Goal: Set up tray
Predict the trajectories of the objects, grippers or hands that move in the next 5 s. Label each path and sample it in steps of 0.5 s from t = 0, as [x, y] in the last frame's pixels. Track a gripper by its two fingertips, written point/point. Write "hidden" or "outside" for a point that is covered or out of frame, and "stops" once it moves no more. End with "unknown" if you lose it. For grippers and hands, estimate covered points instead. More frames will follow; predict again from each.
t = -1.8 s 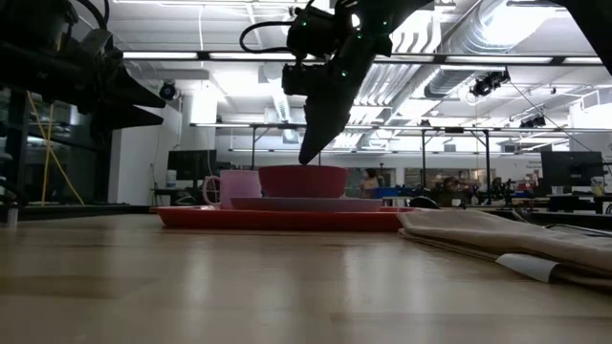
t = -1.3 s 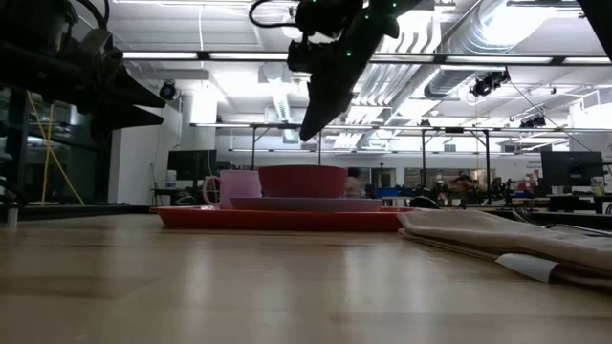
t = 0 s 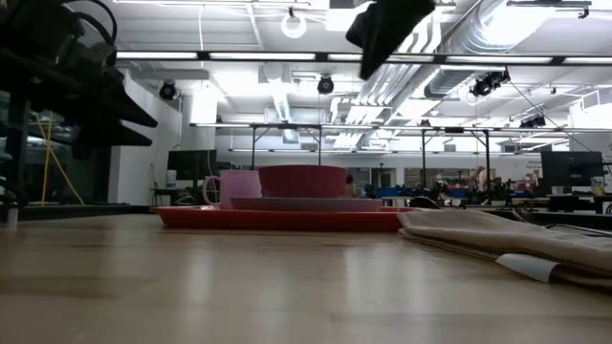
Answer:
folded beige cloth napkin: [516, 245] [516, 245] [516, 245] [516, 245] [516, 245] [516, 245] [516, 245] [516, 246] [512, 246] [501, 238] [483, 224]
robot's left gripper: [149, 144]/[155, 126] [146, 147]/[150, 127] [140, 144]/[141, 122] stops
robot's right gripper: [372, 68]/[366, 75] [420, 67]/[409, 75] [435, 143]/[423, 147] [479, 207]/[467, 205] [447, 212]/[437, 209] [428, 213]/[419, 211] [453, 243]/[442, 240] [450, 251]/[440, 249] [441, 251]/[441, 251] [430, 214]/[430, 214] [421, 166]/[421, 166]

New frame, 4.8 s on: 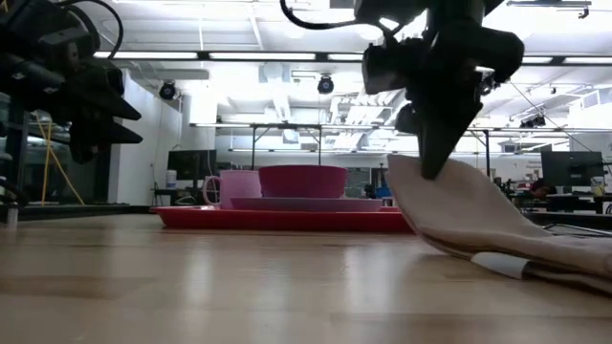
folded beige cloth napkin: [489, 227] [473, 220] [449, 211] [424, 203] [406, 196] [415, 187] [413, 190] [407, 196] [401, 201] stops
robot's right gripper: [425, 179]/[425, 179] [419, 164]/[419, 164] [392, 146]/[392, 146] [391, 156]/[391, 156] [396, 163]/[396, 163] [404, 167]/[404, 167] [400, 168]/[400, 168] [397, 187]/[397, 187] [387, 193]/[387, 193] [384, 192]/[384, 192] [381, 197]/[381, 197]

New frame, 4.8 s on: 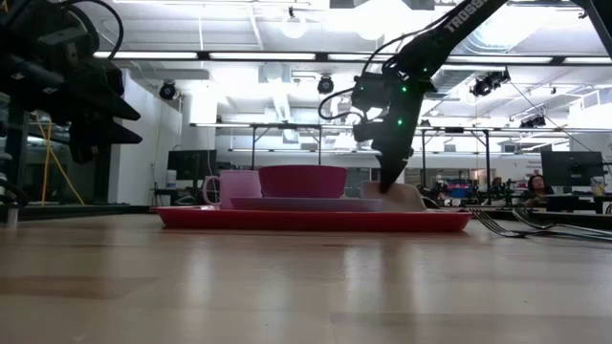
robot's right gripper: [383, 192]/[383, 192] [384, 200]/[384, 200] [385, 201]/[385, 201] [384, 201]/[384, 201] [386, 201]/[387, 200] [384, 192]/[386, 190] [399, 152]/[401, 152] [445, 110]/[447, 117] [483, 87]/[484, 97] [507, 81]/[510, 90] [546, 148]/[550, 155]

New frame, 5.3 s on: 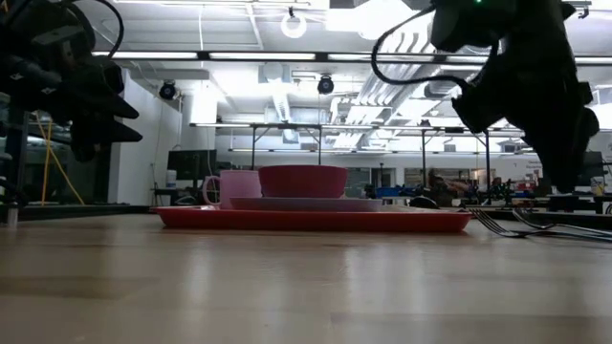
metal fork: [545, 232] [545, 232] [545, 232] [545, 232] [545, 232] [545, 232] [548, 232] [549, 232] [534, 220] [540, 182] [518, 151]
robot's left gripper: [138, 140]/[135, 117] [151, 119]/[142, 100] [157, 110]/[147, 92] [155, 121]/[148, 105] [158, 121]/[153, 106] [166, 102]/[160, 87] [164, 105]/[157, 90] [162, 108]/[155, 93] [161, 110]/[153, 95] stops
robot's right gripper: [558, 184]/[564, 189] [537, 191]/[543, 196] [534, 192]/[540, 196] [540, 195]/[546, 199] [550, 220]/[558, 224] [547, 238]/[553, 239] [540, 242]/[545, 242] [543, 243]/[544, 243] [518, 225]/[518, 225] [524, 184]/[525, 185] [482, 154]/[482, 154]

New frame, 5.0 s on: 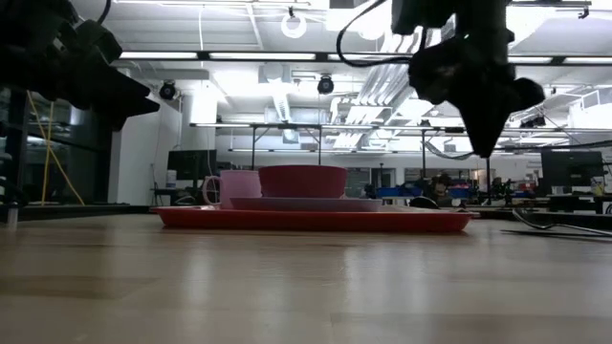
metal fork: [516, 149] [457, 155] [417, 171] [408, 187] [406, 190] [404, 196] [404, 204] [404, 205] stops
robot's right gripper: [480, 155]/[480, 155] [430, 162]/[431, 162] [402, 163]/[403, 163] [397, 186]/[398, 186] [404, 192]/[404, 192] [399, 192]/[400, 192] [400, 208]/[401, 209] [400, 208]/[402, 209] [400, 208]/[402, 209] [402, 213]/[403, 213] [400, 216]/[401, 216]

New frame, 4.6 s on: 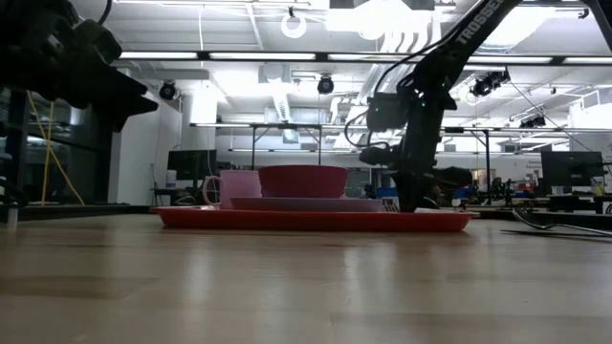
robot's right gripper: [402, 216]/[404, 216] [400, 215]/[401, 216] [400, 215]/[401, 216] [401, 215]/[402, 216] [397, 214]/[406, 217] [395, 213]/[405, 216] [397, 213]/[407, 216] [405, 167]/[414, 171] [467, 127]/[476, 130] [515, 124]/[524, 125] [515, 122]/[524, 124]

